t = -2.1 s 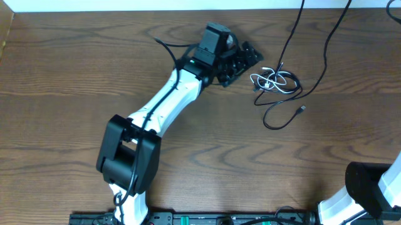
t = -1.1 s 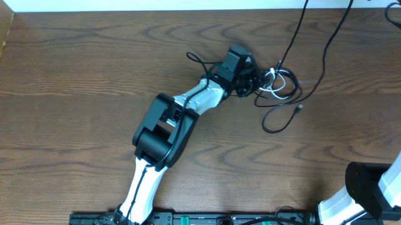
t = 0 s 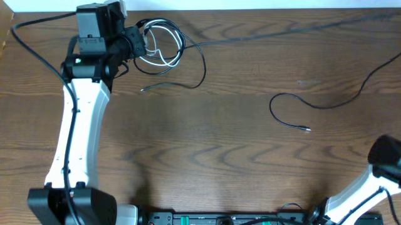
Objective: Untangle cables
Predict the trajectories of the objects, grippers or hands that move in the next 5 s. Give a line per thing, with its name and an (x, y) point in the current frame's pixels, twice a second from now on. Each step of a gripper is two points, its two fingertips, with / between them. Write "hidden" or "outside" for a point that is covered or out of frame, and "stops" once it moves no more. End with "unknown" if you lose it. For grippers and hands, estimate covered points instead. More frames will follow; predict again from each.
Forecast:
white cable: (160, 46) (145, 66) (154, 65) (164, 65) (167, 66) (172, 58) (178, 51) (178, 48) (159, 57) (139, 66) (145, 64)
long black cable: (288, 63) (269, 86) (268, 78) (267, 71) (266, 66) (265, 66) (264, 66) (261, 66) (252, 67) (243, 69) (245, 69)
short black cable: (170, 59) (160, 76) (161, 76) (161, 76) (162, 76) (172, 67) (183, 58) (188, 54) (172, 67) (157, 80) (161, 80)
robot's left gripper: (138, 35)/(139, 35) (149, 36)/(150, 36) (161, 29)/(162, 29) (166, 37)/(167, 37) (168, 41)/(168, 41) (168, 41)/(169, 41) (167, 41)/(168, 41) (136, 48)/(137, 47) (123, 51)/(124, 51) (138, 35)/(139, 35) (149, 34)/(150, 33)
robot's right gripper: outside (372, 37)/(396, 47) (305, 27)/(325, 22) (220, 57)/(230, 36) (198, 84)/(202, 65) (196, 80)/(198, 69) (197, 71)/(197, 71) (291, 19)/(291, 19) (346, 22)/(346, 22) (289, 26)/(302, 22) (222, 60)/(232, 41)

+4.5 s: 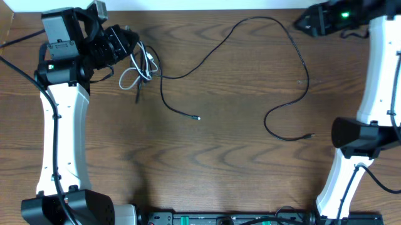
white cable: (139, 66) (145, 64) (149, 63) (149, 64) (148, 64) (160, 57) (170, 57) (174, 60) (125, 87) (158, 64) (168, 55)
long black cable: (243, 69) (245, 69) (246, 69) (246, 69) (246, 69) (249, 67) (253, 69) (261, 71) (236, 87) (245, 85) (249, 83)
short black cable: (157, 80) (161, 80) (163, 80) (163, 80) (163, 80) (170, 73) (181, 64) (189, 68) (151, 96) (175, 86) (184, 69)
robot's left gripper: (138, 35)/(139, 35) (149, 34)/(150, 33) (152, 34)/(152, 33) (153, 34)/(153, 33) (153, 34)/(153, 33) (147, 36)/(148, 35) (126, 56)/(127, 55) (128, 63)/(129, 63) (123, 66)/(124, 65) (159, 42)/(160, 42) (174, 25)/(175, 25)
robot's right gripper: (289, 26)/(302, 22) (222, 60)/(232, 41) (187, 84)/(192, 62) (178, 85)/(181, 62) (168, 83)/(170, 73) (185, 75)/(185, 75) (221, 44)/(221, 44) (269, 20)/(269, 20) (325, 13)/(325, 13) (294, 20)/(305, 17) (241, 38)/(254, 30)

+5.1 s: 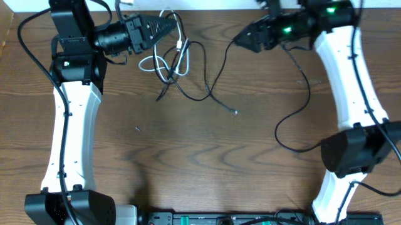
white cable: (168, 55) (165, 55) (163, 54) (179, 50) (186, 59) (170, 74) (178, 73) (180, 69) (182, 68) (189, 64) (201, 72)
long black cable: (249, 83) (248, 82) (248, 81) (252, 79) (250, 77) (242, 77) (247, 77) (249, 77) (251, 77) (256, 75) (268, 80)
short black cable: (185, 66) (183, 67) (181, 66) (184, 60) (175, 62) (154, 68) (169, 68) (177, 67) (181, 67) (192, 67) (198, 70)
robot's left gripper: (174, 21)/(174, 22) (172, 16)/(172, 16) (170, 14)/(170, 14) (163, 13)/(163, 13) (126, 21)/(126, 20) (129, 25)/(129, 24) (157, 19)/(158, 19) (162, 17)/(163, 17) (173, 20)/(173, 20) (173, 22)/(173, 22) (156, 53)/(157, 52)
robot's right gripper: (233, 41)/(246, 33) (208, 46)/(219, 40) (179, 57)/(191, 57) (203, 66)/(213, 67) (272, 66)/(280, 66) (292, 67)/(296, 67) (225, 56)/(232, 54) (179, 52)/(188, 50) (159, 60)/(173, 60) (191, 56)/(191, 56) (229, 60)/(229, 60)

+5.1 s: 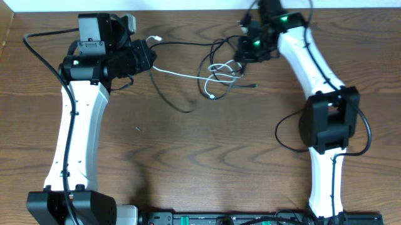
white cable: (204, 73) (213, 77) (211, 67) (212, 67) (210, 74) (218, 92) (232, 104) stops
long black cable: (271, 81) (281, 86) (283, 84) (284, 84) (283, 86) (279, 88) stops
short black cable: (199, 70) (209, 66) (206, 50) (203, 52) (205, 62) (213, 80) (219, 97) stops
robot's left gripper: (152, 55)/(153, 55) (141, 51)/(142, 51) (120, 32)/(121, 32) (106, 31)/(107, 31) (116, 42)/(117, 42) (133, 48)/(151, 45) (164, 54)/(185, 54) (223, 69)/(239, 77) (247, 84)/(258, 98) (243, 78)/(255, 92) (243, 85)/(249, 93)
robot's right gripper: (240, 59)/(240, 59) (281, 62)/(281, 62) (296, 62)/(296, 62) (307, 62)/(307, 62) (295, 66)/(295, 66) (273, 72)/(284, 71) (274, 66)/(291, 67) (278, 66)/(297, 68) stops

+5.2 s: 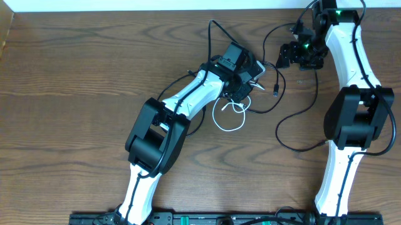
white cable: (234, 104) (247, 81) (235, 81) (222, 75) (209, 68) (203, 83) (203, 73) (203, 63) (205, 56) (283, 31) (357, 37)
robot's left gripper: (246, 89)/(246, 89) (247, 43)/(248, 44) (236, 0)/(238, 2) outside outside outside outside outside outside outside outside
robot's right gripper: (277, 66)/(298, 68) (277, 66)/(299, 68) (276, 67)/(298, 68) (257, 70)/(276, 68) (251, 67)/(270, 64) (250, 67)/(269, 64) (241, 63)/(255, 57) (230, 51)/(236, 29) (189, 47)/(191, 39) outside outside

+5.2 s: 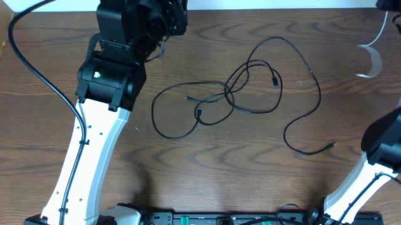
white cable: (374, 53) (376, 49) (377, 45) (376, 50) (373, 60) (370, 71) stops
long black cable: (278, 93) (278, 93) (278, 93) (278, 93) (278, 93) (278, 93) (278, 93) (278, 93) (278, 93) (263, 93) (247, 94)
short black cable: (214, 102) (214, 102) (214, 102) (214, 102) (214, 102) (214, 102) (214, 102) (214, 102) (214, 103) (203, 104) (191, 105)
robot's left gripper: outside (171, 2)/(186, 1) (171, 9)/(186, 8) (171, 13)/(186, 11) (171, 13)/(186, 11) (171, 17)/(187, 17) (208, 52)/(227, 62) (220, 86)/(234, 100) (224, 96)/(224, 97) (222, 46)/(223, 46) outside
robot's right gripper: outside (383, 7)/outside (380, 10)/outside (375, 33)/outside (370, 66)/(394, 85) (359, 61)/(384, 74) (322, 52)/(346, 59) (315, 52)/(339, 58) (314, 52)/(338, 58) (307, 52)/(332, 57) (291, 52)/(314, 55)

